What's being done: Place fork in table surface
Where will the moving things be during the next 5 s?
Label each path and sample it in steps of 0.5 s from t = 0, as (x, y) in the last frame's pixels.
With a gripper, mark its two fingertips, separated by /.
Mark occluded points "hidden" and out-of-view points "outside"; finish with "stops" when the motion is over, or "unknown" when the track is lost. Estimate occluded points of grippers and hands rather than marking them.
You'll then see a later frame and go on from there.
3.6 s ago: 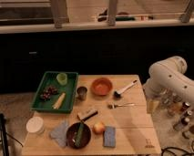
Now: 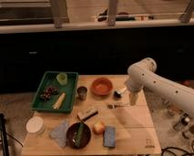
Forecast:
robot's right gripper: (132, 105)/(125, 86) (130, 105)/(123, 87) (128, 105)/(121, 87) (126, 108)/(119, 91) (128, 112)/(120, 95) (130, 115)/(120, 99) (129, 117)/(119, 101) (127, 117)/(118, 101) (126, 115)/(119, 103) (123, 110)/(121, 107) (123, 109)/(122, 108)

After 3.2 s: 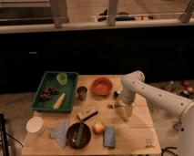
metal fork: (121, 106) (121, 106) (121, 106) (122, 107) (122, 105) (122, 103) (122, 100) (123, 100) (125, 105) (127, 110) (129, 113)
robot's right gripper: (128, 117)/(118, 102) (127, 117)/(118, 101) (125, 113)/(120, 105) (123, 109)/(122, 108) (123, 108)/(122, 107) (123, 103)/(123, 102) (123, 101)/(123, 100) (124, 101)/(123, 100) (127, 107)/(126, 106) (128, 112)/(127, 111) (130, 115)/(128, 114)

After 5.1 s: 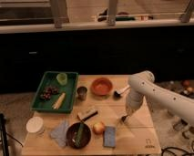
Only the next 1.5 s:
metal fork: (130, 114) (130, 116) (128, 121) (128, 121)
robot's right gripper: (130, 116)/(128, 114) (136, 122)/(123, 113) (138, 124)/(120, 112) (138, 122)/(120, 110)

